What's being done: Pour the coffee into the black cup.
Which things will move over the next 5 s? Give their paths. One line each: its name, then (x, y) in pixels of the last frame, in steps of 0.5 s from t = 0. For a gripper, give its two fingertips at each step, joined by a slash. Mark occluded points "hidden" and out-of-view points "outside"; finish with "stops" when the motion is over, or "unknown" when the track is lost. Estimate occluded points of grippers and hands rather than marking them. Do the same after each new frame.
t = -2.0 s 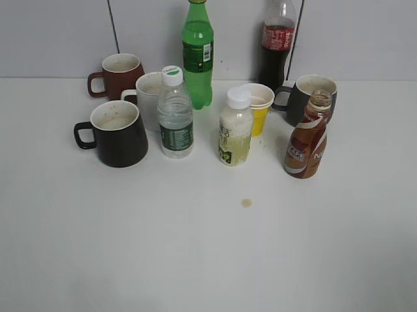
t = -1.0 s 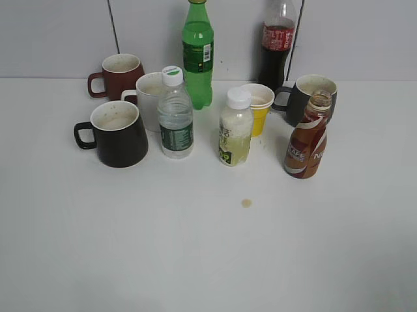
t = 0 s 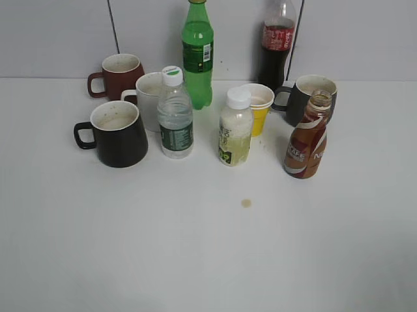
black mug with white interior: (116, 134) (116, 134) (116, 134) (116, 134) (116, 134) (116, 134) (117, 132) (119, 130) (120, 128) (110, 131) (112, 142)
robot's left gripper: outside outside outside/(1, 96) (35, 124)/(50, 126) (48, 152)/(62, 154) (56, 135)/(72, 138) (72, 133)/(87, 137) (81, 123)/(96, 127) (94, 115)/(97, 116) (80, 111)/(83, 112) (85, 122)/(88, 122)
robot's right gripper: outside outside outside (407, 84)/outside (352, 146)/(392, 133) (333, 178)/(368, 165) (333, 178)/(367, 166) (333, 178)/(367, 165) (318, 172)/(350, 158) (293, 156)/(320, 144) (285, 143)/(306, 134)

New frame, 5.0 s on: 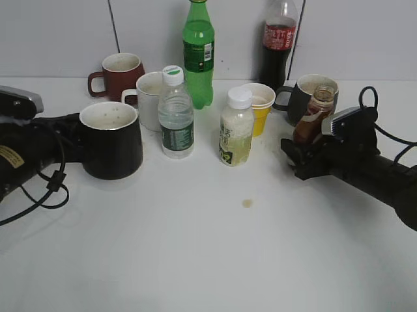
black mug with white interior: (109, 140) (150, 170) (167, 171) (185, 171) (203, 172) (203, 173) (204, 175) (205, 177) (204, 176) (204, 176) (190, 155)
brown Nescafe coffee bottle: (310, 129) (304, 112) (288, 102) (272, 92) (257, 81) (256, 81) (255, 80) (254, 79) (257, 78) (260, 76) (269, 63)
robot's left gripper: (83, 120)/(86, 120) (133, 139)/(136, 140) (174, 133)/(176, 134) (187, 131)/(189, 133) (187, 131)/(189, 133) (190, 134)/(193, 136) (190, 134)/(193, 136) (190, 134)/(193, 136) (190, 134)/(193, 136) (190, 135)/(192, 137) (177, 111)/(179, 113)
robot's right gripper: (285, 144)/(306, 134) (277, 127)/(297, 112) (247, 85)/(265, 57) (235, 93)/(245, 60) (238, 93)/(242, 59) (242, 89)/(244, 55) (244, 87)/(244, 54) (246, 85)/(245, 52) (246, 85)/(245, 52) (243, 86)/(248, 51) (247, 70)/(268, 43)

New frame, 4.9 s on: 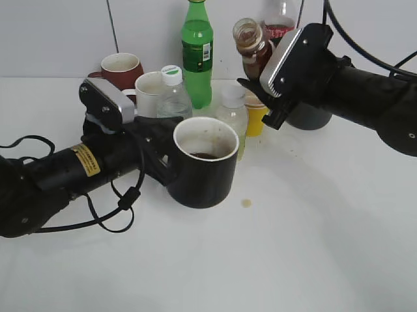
black mug with white interior: (201, 162) (132, 117) (92, 115) (104, 126) (110, 132) (108, 134) stops
brown Nescafe coffee bottle: (263, 64) (301, 57) (321, 109) (319, 110) (317, 112) (316, 114) (315, 117) (313, 122) (312, 128) (310, 133) (309, 135)
robot's left gripper: (181, 120)/(184, 121) (103, 88)/(106, 89) (59, 99)/(62, 99) (78, 109)/(81, 109) (78, 116)/(81, 117) (73, 118)/(81, 119) (58, 134)/(74, 135) (40, 144)/(57, 144) (33, 120)/(50, 121) outside/(8, 116) outside
robot's right gripper: (245, 76)/(263, 46) (277, 82)/(304, 70) (293, 121)/(321, 116) (292, 126)/(320, 120) (293, 121)/(321, 115) (293, 120)/(321, 115) (292, 124)/(320, 118) (288, 141)/(314, 136) (287, 156)/(319, 150) (310, 180)/(345, 174) (386, 193)/outside

